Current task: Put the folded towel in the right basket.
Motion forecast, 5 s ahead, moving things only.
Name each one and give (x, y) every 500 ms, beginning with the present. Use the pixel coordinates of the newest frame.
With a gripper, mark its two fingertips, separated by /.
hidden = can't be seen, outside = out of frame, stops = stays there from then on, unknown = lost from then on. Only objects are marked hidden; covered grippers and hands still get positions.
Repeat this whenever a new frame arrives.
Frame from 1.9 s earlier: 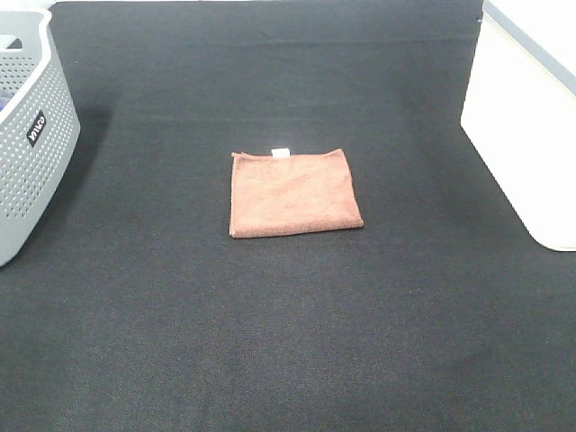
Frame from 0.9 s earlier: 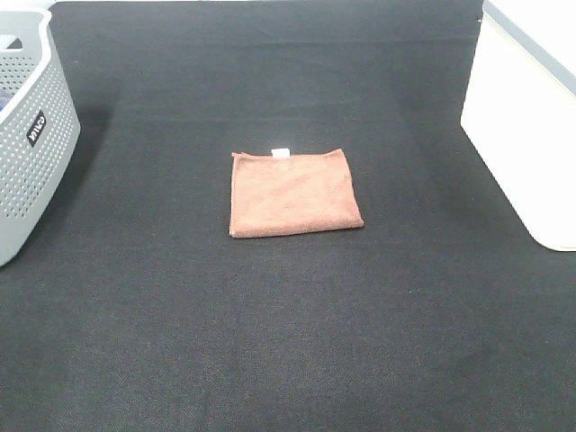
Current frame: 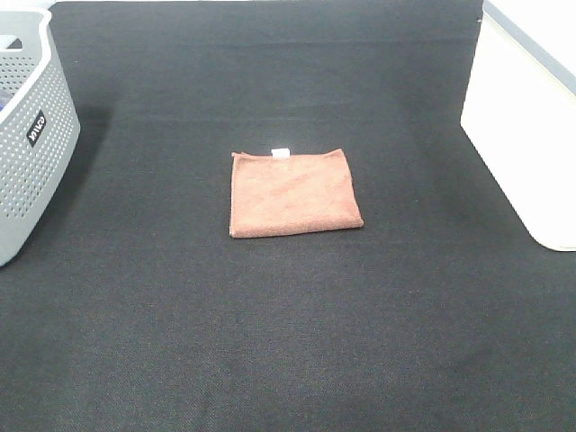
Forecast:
black robot gripper: outside outside outside outside outside outside outside (414, 66)/(488, 72) (351, 135)/(409, 147) (331, 167)/(381, 181) (321, 182)/(362, 190)

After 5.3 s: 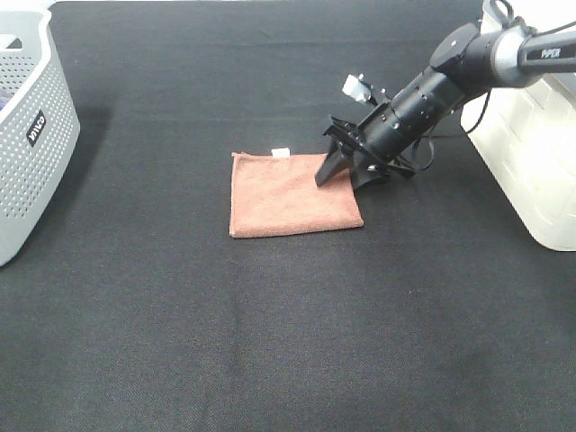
folded orange towel: (293, 193) (293, 193) (338, 128) (431, 66) (519, 14) (570, 42) hidden hidden hidden hidden hidden
black robot gripper: (319, 185)/(354, 187) (322, 185)/(332, 184) (335, 91)/(339, 92) outside outside outside outside outside outside outside outside

